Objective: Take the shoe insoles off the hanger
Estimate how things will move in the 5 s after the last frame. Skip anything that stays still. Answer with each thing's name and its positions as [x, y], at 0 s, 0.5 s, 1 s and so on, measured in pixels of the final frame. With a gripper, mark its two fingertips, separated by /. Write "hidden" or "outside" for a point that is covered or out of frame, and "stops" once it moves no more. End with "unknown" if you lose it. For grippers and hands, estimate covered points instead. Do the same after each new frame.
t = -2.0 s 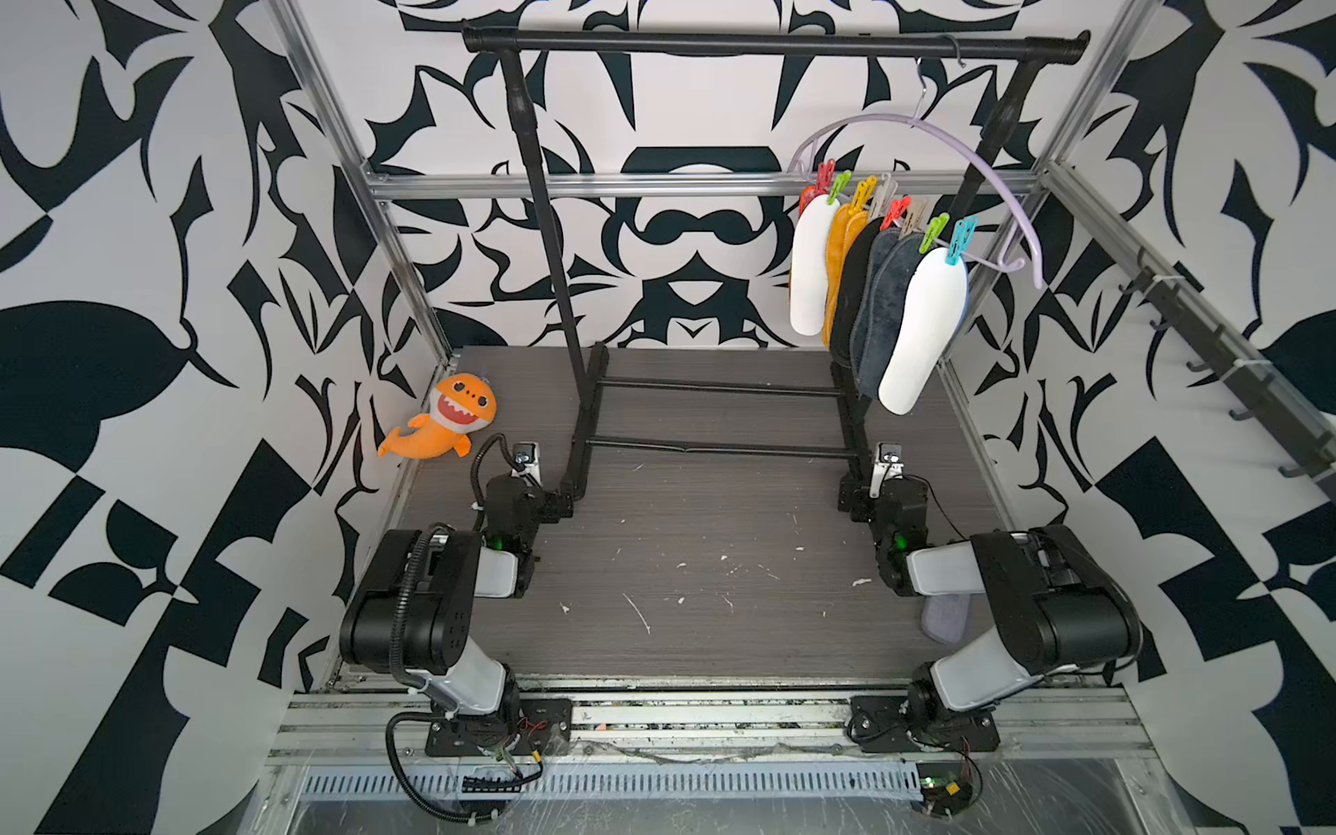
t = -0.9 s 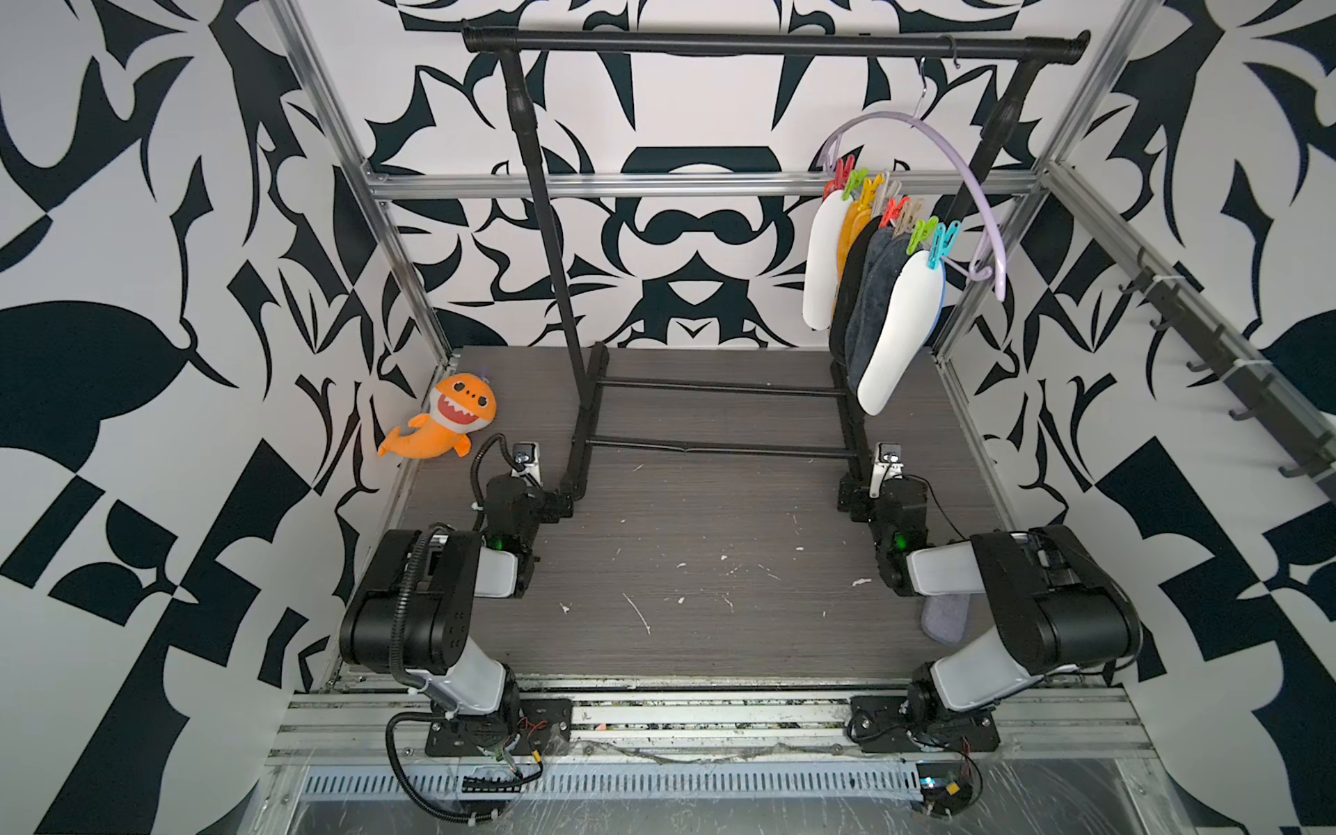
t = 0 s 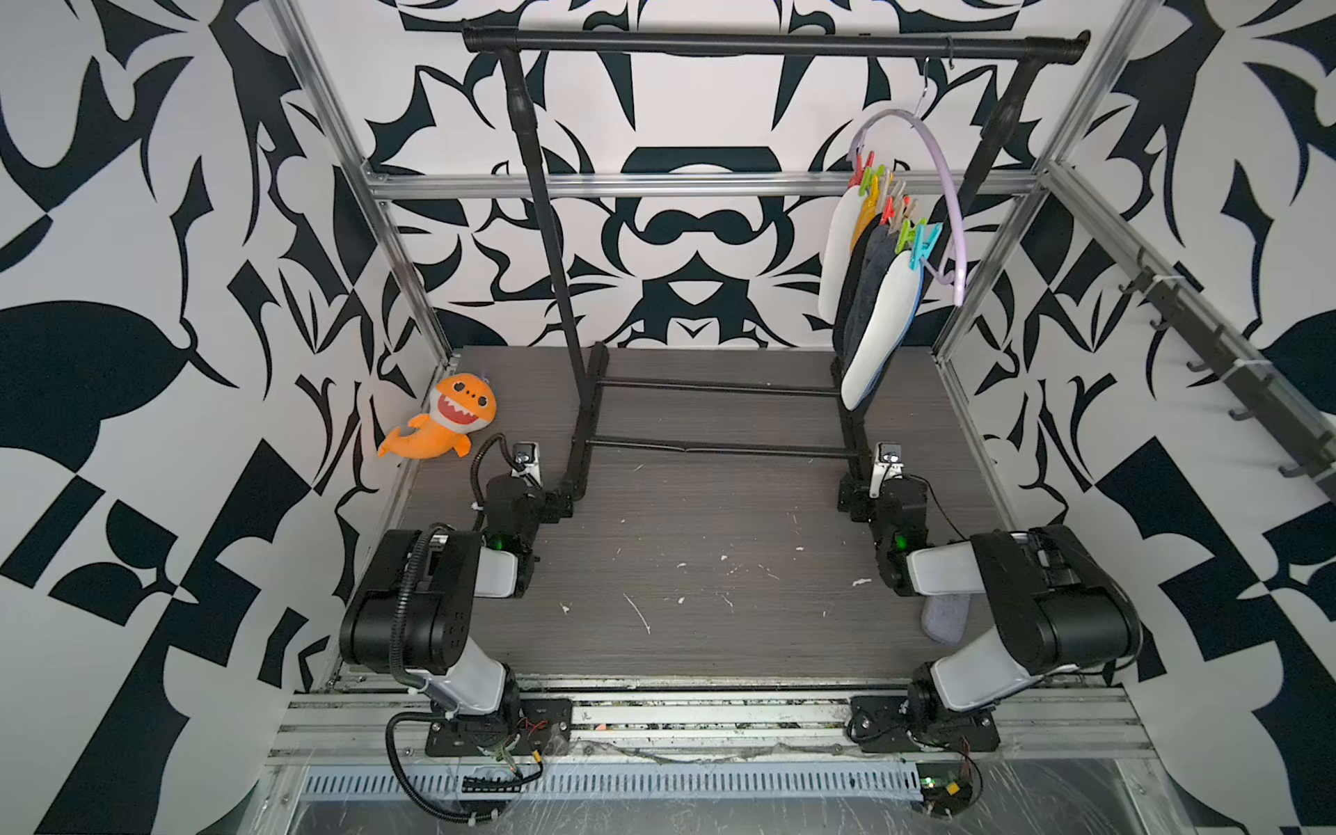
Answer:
white and blue insole: [883, 328] [873, 321] [862, 324] [852, 324] [845, 313] [827, 324] [823, 320] [816, 315] stops
dark gray insole: [871, 313] [871, 307] [863, 310] [858, 309] [852, 305] [841, 315] stops
turquoise clothespin: [923, 244] [910, 242] [901, 244] [887, 242] [877, 238] [868, 242] [863, 240] stops
left gripper: [570, 499]/[553, 501] [566, 493]/[549, 495] [536, 429]/[524, 437] [520, 411]/[499, 424] [568, 411]/[537, 422] [726, 470]/[689, 476] [816, 446]/[781, 454] [816, 420]/[783, 430] [806, 395]/[772, 405] [797, 386]/[766, 390] [791, 373]/[769, 376]
right gripper: [843, 488]/[858, 491] [845, 484]/[860, 486] [878, 474]/[899, 449] [916, 474]/[944, 438] [923, 472]/[935, 434] [914, 453]/[910, 415] [906, 451]/[894, 415] [906, 474]/[889, 432] stops

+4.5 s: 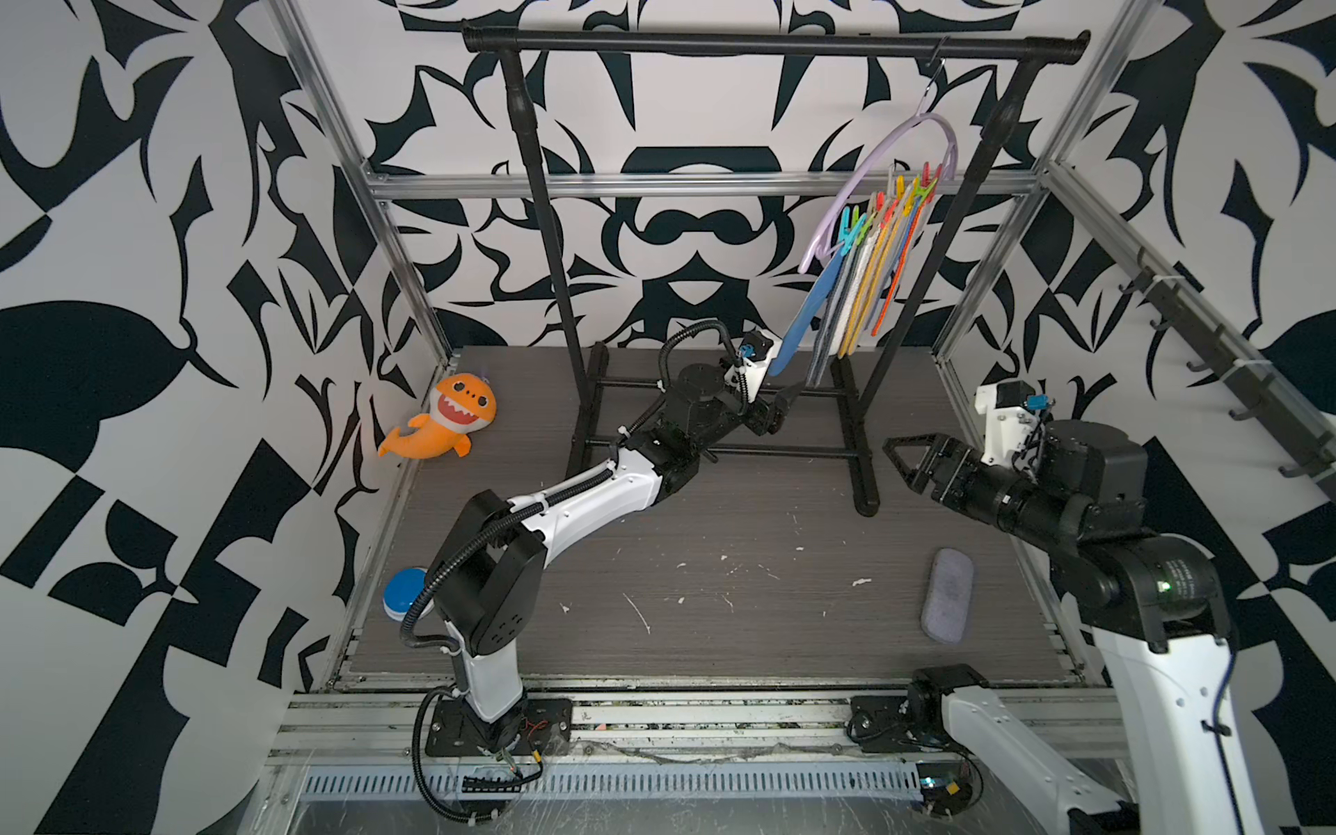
white and blue insole: [806, 311] [808, 309] [810, 307] [806, 301] [809, 281] [822, 266] [821, 258] [820, 248] stops
dark gray insole: [831, 309] [835, 308] [838, 307] [843, 310] [852, 315] stops
lilac clip hanger: [883, 182] [885, 184] [887, 185] [890, 186] [898, 189] stops
turquoise clothespin: [850, 232] [856, 236] [863, 241] [869, 243] [886, 249] [907, 252] stops
left gripper: [797, 386]/[766, 390] [791, 373]/[769, 376] [784, 360]/[772, 362] [775, 342]/[764, 344] [768, 322]/[759, 321] [774, 307]/[765, 303] [771, 300]/[763, 296] [774, 290]/[766, 286] stops
right gripper: [908, 482]/[885, 440] [913, 480]/[891, 438] [918, 478]/[897, 435] [911, 437]/[889, 398] [931, 374]/[915, 335] [935, 333]/[931, 289] [942, 289]/[950, 243] [933, 265]/[939, 228] [931, 261]/[939, 228] [931, 261]/[939, 225] [920, 262]/[922, 228]

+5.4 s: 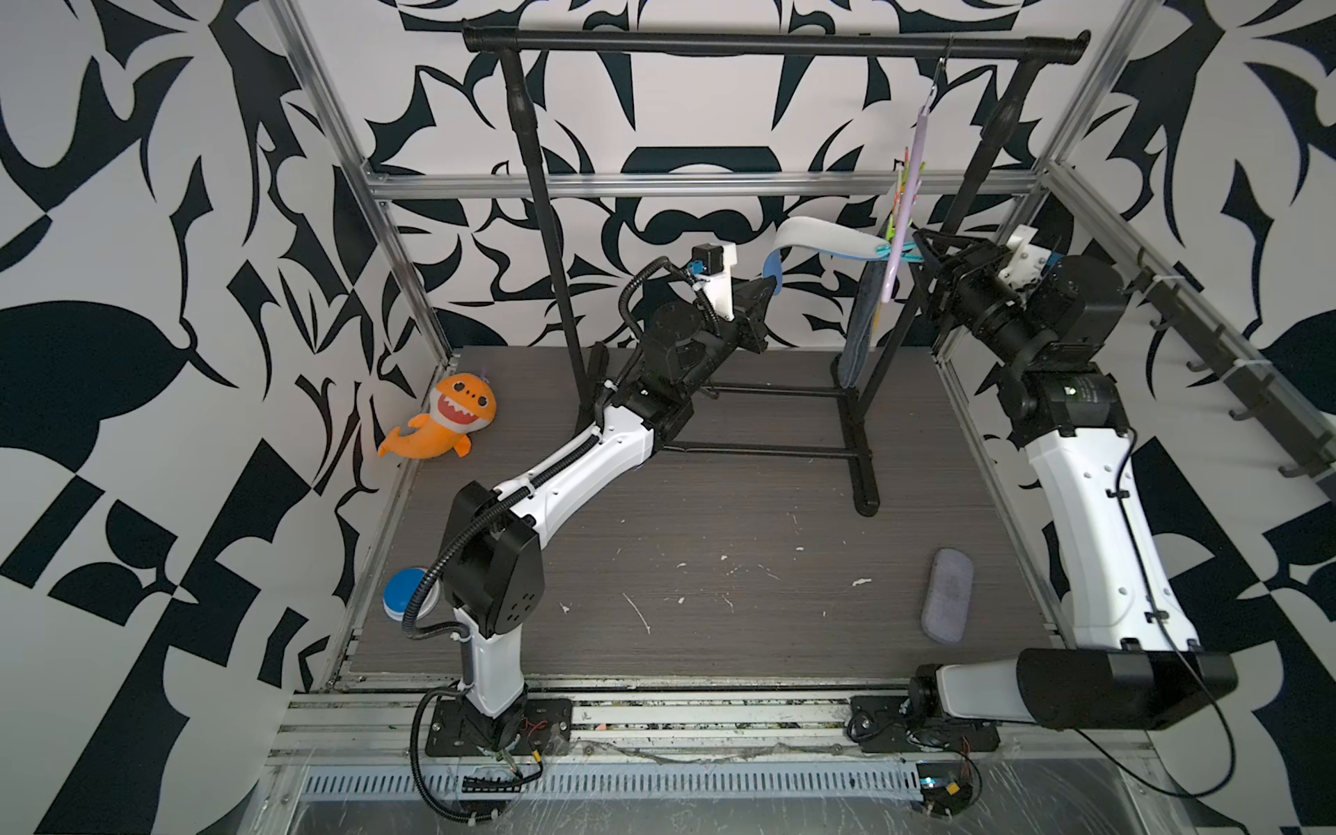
white and blue insole: [822, 238] [822, 241] [821, 247] [796, 260] [731, 259] [725, 268] [718, 298] [710, 360] [720, 421] [734, 446] [750, 445]
left gripper: [774, 280]/[766, 276] [776, 285]/[767, 281] [774, 295]/[765, 291] [763, 315]/[754, 311] [752, 322]/[744, 320] [746, 332]/[737, 330] [734, 361]/[726, 359] [718, 422]/[709, 422] [721, 484]/[714, 487] [745, 502]/[740, 507] [754, 501]/[750, 507]
right gripper: [918, 259]/[916, 232] [917, 257]/[915, 236] [916, 257]/[914, 238] [914, 257]/[914, 239] [911, 259]/[912, 238] [907, 269]/[912, 229] [912, 305]/[915, 259] [911, 416]/[900, 378] [860, 500]/[842, 476] [791, 500]/[775, 484] [772, 482]/[759, 462]

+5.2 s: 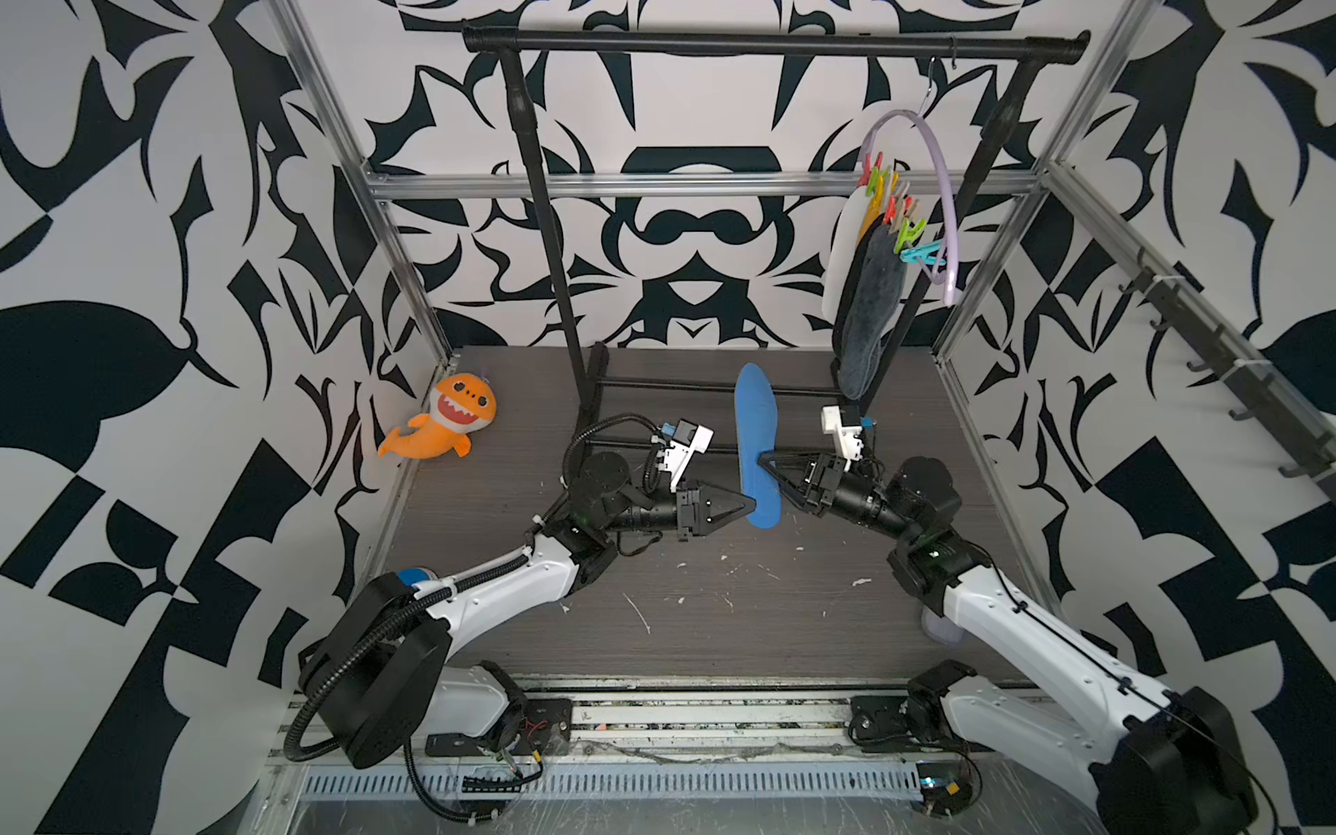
white and blue insole: [758, 443] [767, 441] [782, 465] [806, 503] [816, 536] [833, 541] [836, 544] stops
dark gray insole: [873, 315] [880, 309] [885, 308] [891, 309] [889, 313] [904, 307] stops
turquoise clothespin: [923, 255] [930, 251] [937, 250] [948, 250] [950, 250] [962, 246] [962, 245] [971, 242] stops
left gripper: [756, 501]/[751, 507] [756, 501]/[751, 507] [732, 495]/[719, 499] [693, 484]/[666, 484] [699, 528]/[676, 520] [693, 524]/[670, 516] [696, 524]/[673, 516] [700, 524]/[677, 515] [701, 515]/[678, 511] [723, 487]/[695, 496] [778, 467]/[745, 476]
right gripper: [770, 476]/[758, 455] [772, 473]/[764, 462] [782, 491]/[779, 484] [802, 522]/[799, 514] [810, 547]/[818, 547] [822, 555]/[831, 555] [827, 559]/[838, 559] [821, 563]/[841, 563] [815, 555]/[845, 555] [843, 532]/[860, 514] [893, 509]/[886, 479]

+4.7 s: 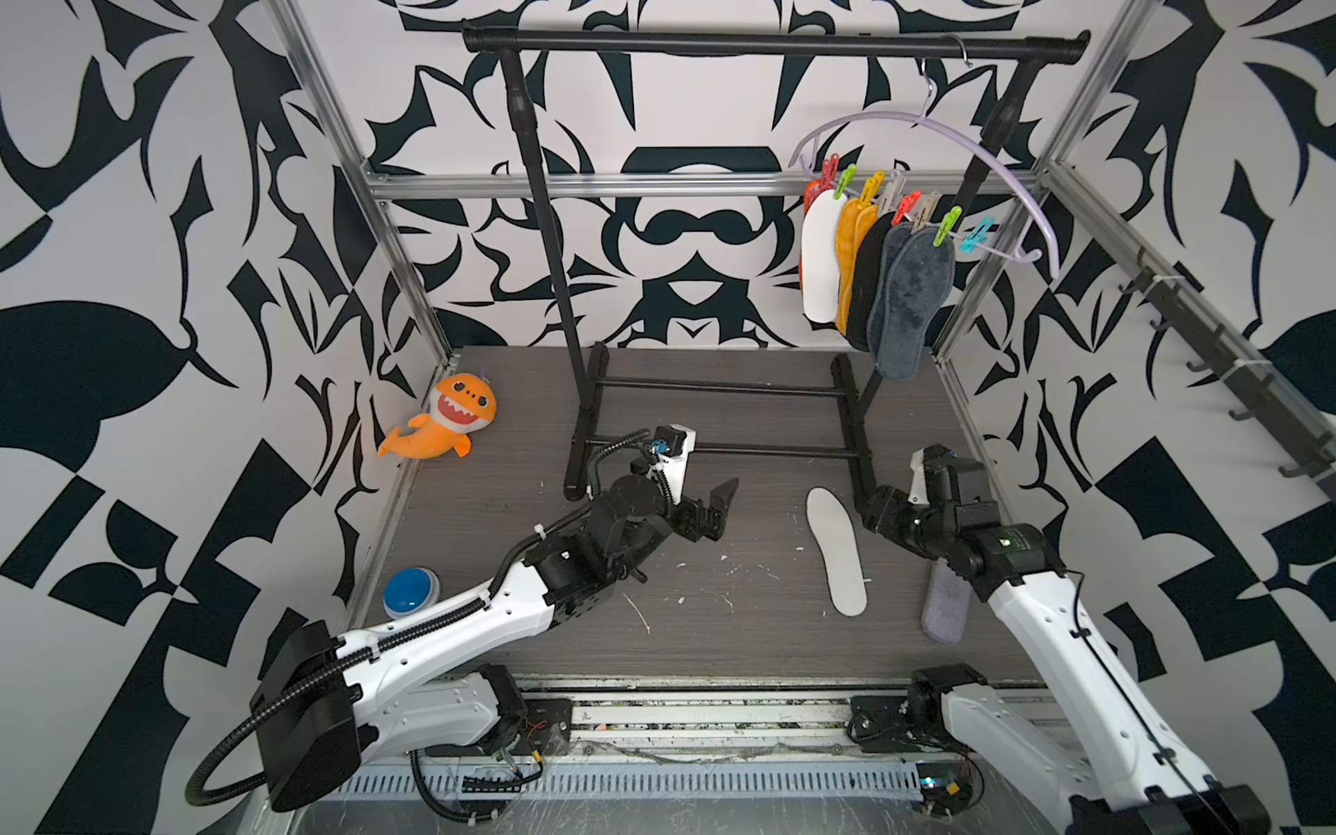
dark gray insole: [914, 303] [910, 305] [910, 304] [909, 304] [903, 307] [886, 310] [870, 308] [852, 304] [835, 301] [826, 302] [838, 307]
lilac clip hanger: [927, 184] [925, 184] [925, 184] [925, 184] [923, 186] [915, 187] [908, 189] [896, 187] stops
turquoise clothespin: [975, 238] [973, 240] [972, 241] [970, 243] [964, 245] [944, 249] [918, 252] [885, 250] [856, 242] [847, 239] [866, 245]
left gripper: [737, 478]/[708, 488] [806, 459]/[770, 468] [827, 450]/[792, 458] [844, 443]/[811, 451] [850, 439]/[817, 447] [862, 422]/[833, 429] [874, 409]/[847, 411] [866, 392]/[842, 392] [841, 394]/[820, 394] [820, 378]/[799, 382] [837, 341]/[814, 351]
right gripper: [860, 522]/[873, 493] [914, 501]/[896, 470] [939, 441]/[925, 405] [951, 386]/[940, 348] [916, 360]/[904, 329] [896, 362]/[881, 332] [904, 389]/[888, 352] [918, 432]/[902, 388] [917, 457]/[901, 413] [914, 461]/[899, 418] [913, 468]/[894, 425]

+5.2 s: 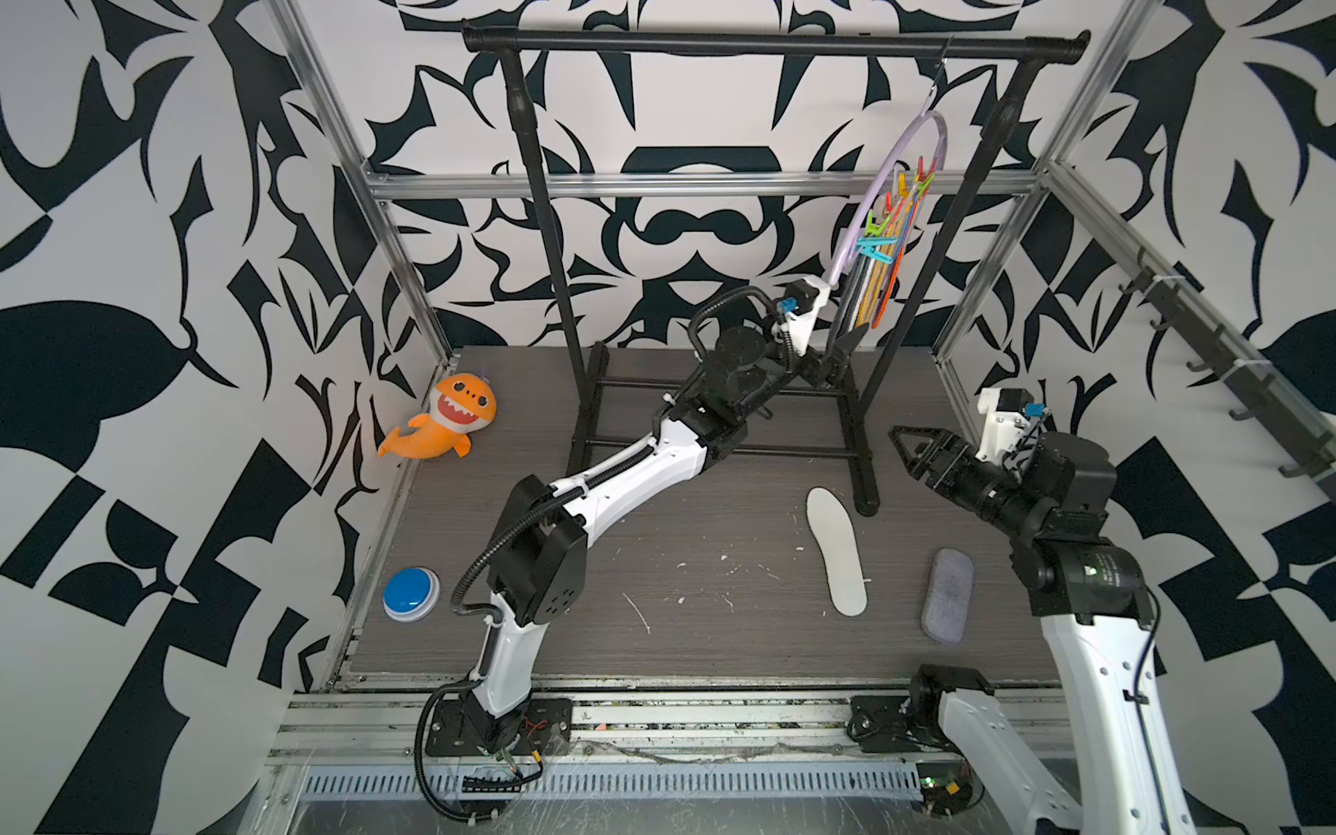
dark gray insole: [848, 309] [848, 309] [845, 311] [838, 309] [828, 305] [825, 303] [808, 259] [814, 246] [820, 236] stops
turquoise clothespin: [877, 248] [883, 250] [890, 252] [870, 247] [849, 240] [843, 238] [858, 244] [889, 250] [898, 253] stops
left gripper: [856, 334]/[831, 344] [856, 334]/[833, 344] [845, 345]/[822, 351] [833, 357]/[815, 356] [816, 364]/[807, 362] [808, 369]/[799, 367] [789, 326]/[781, 321] [779, 305]/[770, 301] [785, 288]/[774, 286] stops
right gripper: [912, 472]/[891, 428] [912, 482]/[891, 438] [910, 484]/[887, 443] [910, 484]/[887, 443] [910, 482]/[888, 440] [914, 480]/[893, 436] [933, 443]/[910, 401] [933, 388]/[927, 344] [954, 321]/[966, 276] [941, 284]/[958, 241] [937, 263]/[952, 219]

